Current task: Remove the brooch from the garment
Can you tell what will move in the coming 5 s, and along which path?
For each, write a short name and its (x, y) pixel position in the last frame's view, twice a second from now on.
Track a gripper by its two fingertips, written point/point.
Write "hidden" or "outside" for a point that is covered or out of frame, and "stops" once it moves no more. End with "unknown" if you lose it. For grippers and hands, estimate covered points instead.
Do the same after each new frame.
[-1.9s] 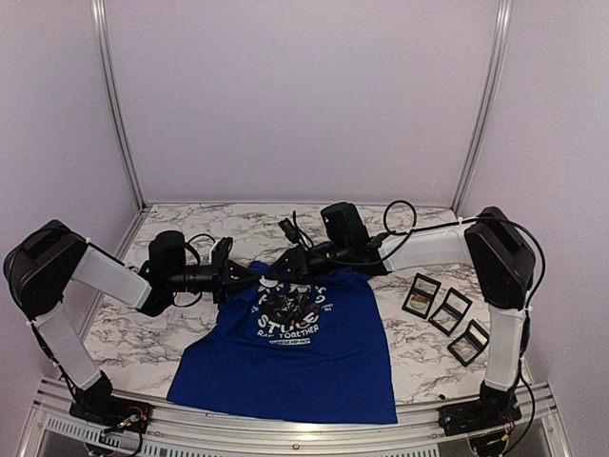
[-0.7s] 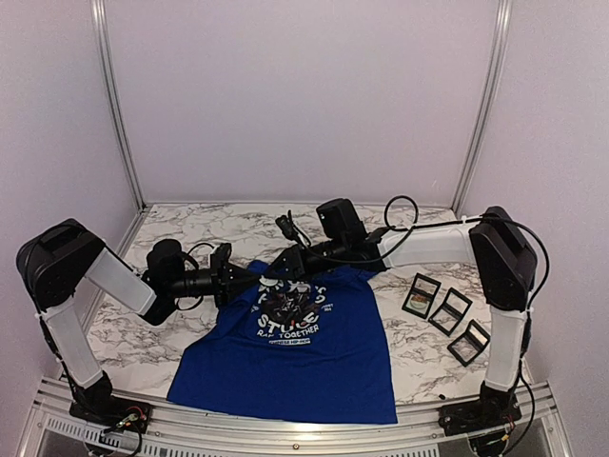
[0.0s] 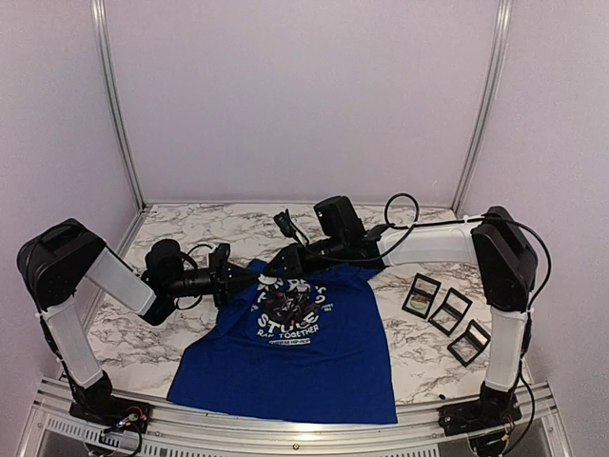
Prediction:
robot's right gripper: (264, 273)/(269, 274) (263, 274)/(268, 274) (265, 276)/(270, 274) (265, 277)/(272, 275) (278, 264)/(288, 267) (269, 274)/(277, 279) (265, 270)/(272, 276) (265, 270)/(270, 273) stops

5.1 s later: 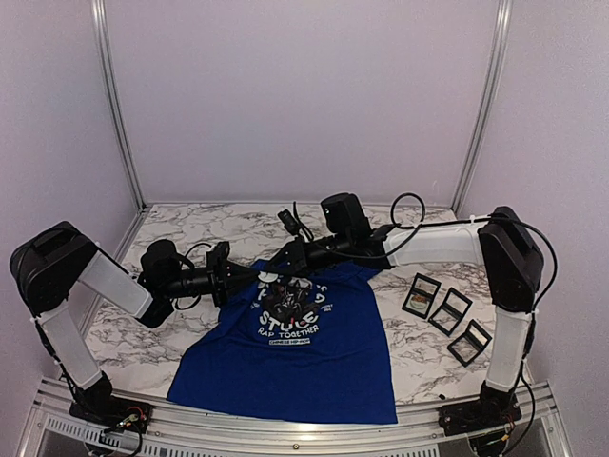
round blue brooch: (267, 276) (265, 284) (262, 292) (260, 297) (259, 296) (257, 291) (256, 288) hidden hidden (264, 286) (264, 284)
robot's left gripper: (257, 273)/(257, 273) (257, 276)/(257, 276) (255, 284)/(255, 284) (249, 297)/(249, 297) (249, 292)/(249, 292) (249, 287)/(249, 287) (250, 287)/(250, 287) (250, 286)/(250, 286) (249, 291)/(251, 273) (245, 287)/(250, 270) (239, 284)/(245, 275)
robot's right gripper: (266, 269)/(269, 270) (267, 270)/(274, 272) (279, 260)/(290, 256) (277, 286)/(284, 280) (278, 307)/(284, 296) (270, 306)/(275, 295) (263, 300)/(267, 291) (264, 296)/(265, 294) (261, 296)/(261, 296) (262, 292)/(262, 292) (265, 281)/(265, 281)

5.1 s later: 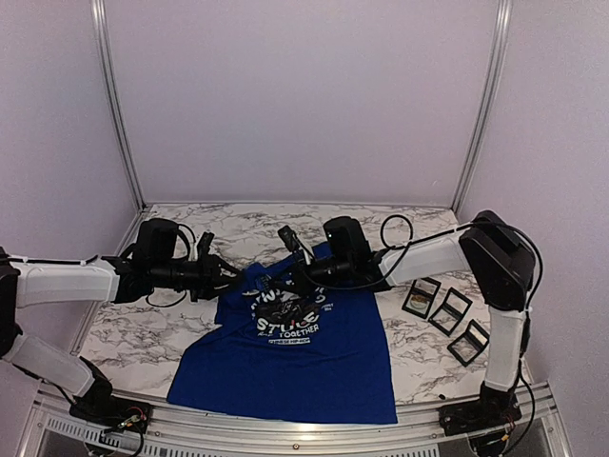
round blue brooch: (264, 283) (257, 279) (260, 290) (269, 270) (278, 250) (273, 248) hidden (271, 255) (276, 247) stops
robot's left gripper: (239, 283)/(244, 277) (240, 288)/(244, 282) (247, 280)/(249, 278) (250, 274)/(252, 272) (247, 261)/(252, 255) (246, 254)/(251, 246) (251, 244)/(253, 233) (257, 248)/(259, 237) (258, 257)/(261, 247) (260, 254)/(263, 244) (266, 251)/(269, 241)
robot's right gripper: (270, 284)/(270, 284) (265, 280)/(265, 280) (268, 291)/(268, 291) (275, 303)/(275, 303) (285, 254)/(285, 254) (280, 251)/(280, 251) (281, 250)/(281, 250) (279, 262)/(279, 262) stops

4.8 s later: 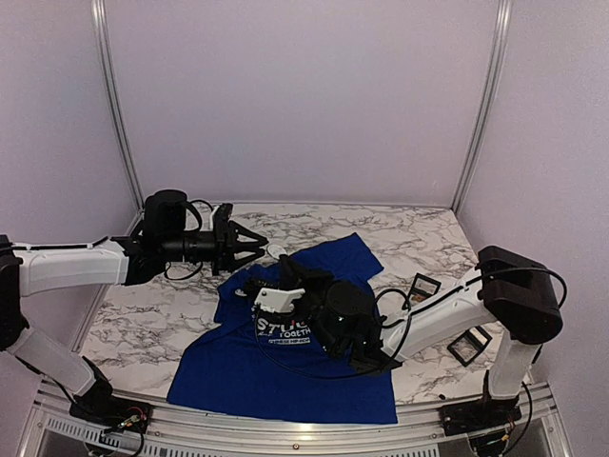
round blue brooch: (276, 251) (277, 252) (277, 254) (276, 256) (255, 240) (255, 241) (263, 243) (270, 244) stops
robot's left gripper: (263, 253)/(267, 242) (269, 252)/(271, 246) (271, 252)/(271, 250) (270, 252)/(270, 252) (248, 236)/(248, 236) (246, 232)/(247, 232) (258, 238)/(258, 238) (265, 239)/(265, 238) stops
robot's right gripper: (282, 260)/(282, 260) (281, 261)/(281, 261) (280, 264)/(280, 264) (276, 278)/(283, 263) (269, 271)/(289, 240) (272, 241)/(295, 216) (293, 215)/(299, 208) (288, 229)/(289, 225) (282, 232)/(282, 229) (275, 241)/(274, 239) (275, 242)/(274, 240)

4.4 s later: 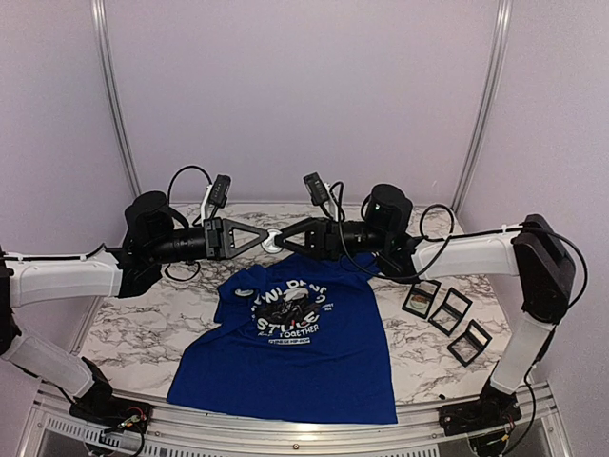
round blue brooch: (272, 241) (273, 241) (273, 242) (273, 242) (273, 241) (272, 240) (273, 237) (273, 235) (275, 236) (273, 236) (262, 225)
robot's right gripper: (275, 240)/(274, 238) (275, 242)/(274, 240) (273, 240)/(273, 240) (273, 243)/(272, 242) (272, 243)/(272, 243) (272, 239)/(272, 239) (272, 237)/(272, 237) (273, 235)/(273, 234) (274, 232)/(274, 232) (279, 234)/(282, 232) (293, 222)/(298, 221)

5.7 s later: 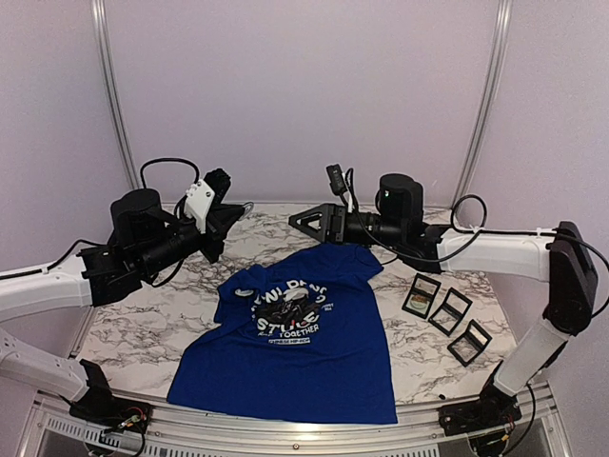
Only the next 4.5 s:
round blue brooch: (245, 208) (254, 214) (263, 224) (273, 236) (275, 239) (275, 238) (276, 238) (276, 236) (277, 230) (287, 229)
robot's left gripper: (242, 210)/(243, 210) (253, 217)/(253, 218) (265, 228)/(265, 229) (276, 242)/(276, 243) (279, 247)/(279, 247) (280, 247)/(280, 247) (282, 245)/(282, 246) (281, 241)/(282, 253) (273, 229)/(284, 263) (252, 216)/(281, 255)
robot's right gripper: (291, 220)/(302, 223) (297, 217)/(309, 222) (294, 212)/(301, 219) (291, 221)/(295, 227) (289, 228)/(292, 233) (286, 235)/(288, 238) (284, 238)/(284, 239) (284, 237)/(284, 237) (285, 229)/(285, 229) (293, 227)/(293, 227)

